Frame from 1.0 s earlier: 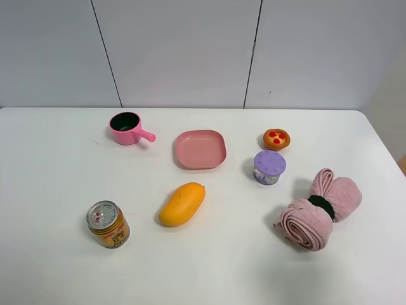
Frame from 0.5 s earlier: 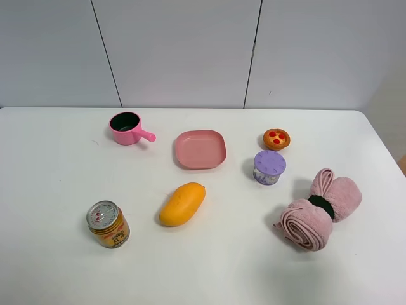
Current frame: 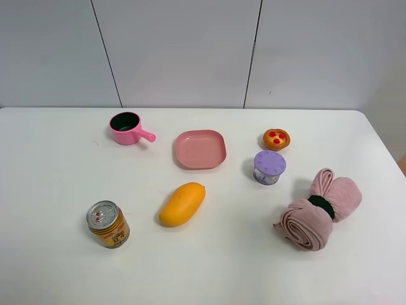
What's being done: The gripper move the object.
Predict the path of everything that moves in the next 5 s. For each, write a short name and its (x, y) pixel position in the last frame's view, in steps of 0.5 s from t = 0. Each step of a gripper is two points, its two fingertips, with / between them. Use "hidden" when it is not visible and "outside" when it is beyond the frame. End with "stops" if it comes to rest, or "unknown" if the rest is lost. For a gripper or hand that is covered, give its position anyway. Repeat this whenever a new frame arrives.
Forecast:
small toy tart with red fruit topping: (277, 139) (277, 139) (277, 139) (277, 139) (278, 139) (262, 130) (173, 87) (137, 139) (140, 167) (142, 175) (141, 179)
black robot gripper: outside (345, 94)/(393, 99) (292, 115)/(331, 120) (276, 127)/(309, 129) (272, 136)/(299, 135) (250, 136)/(273, 131) (159, 95)/(185, 83) (127, 152)/(148, 133) (134, 179)/(150, 160) (137, 188)/(152, 169) (134, 193)/(151, 173)

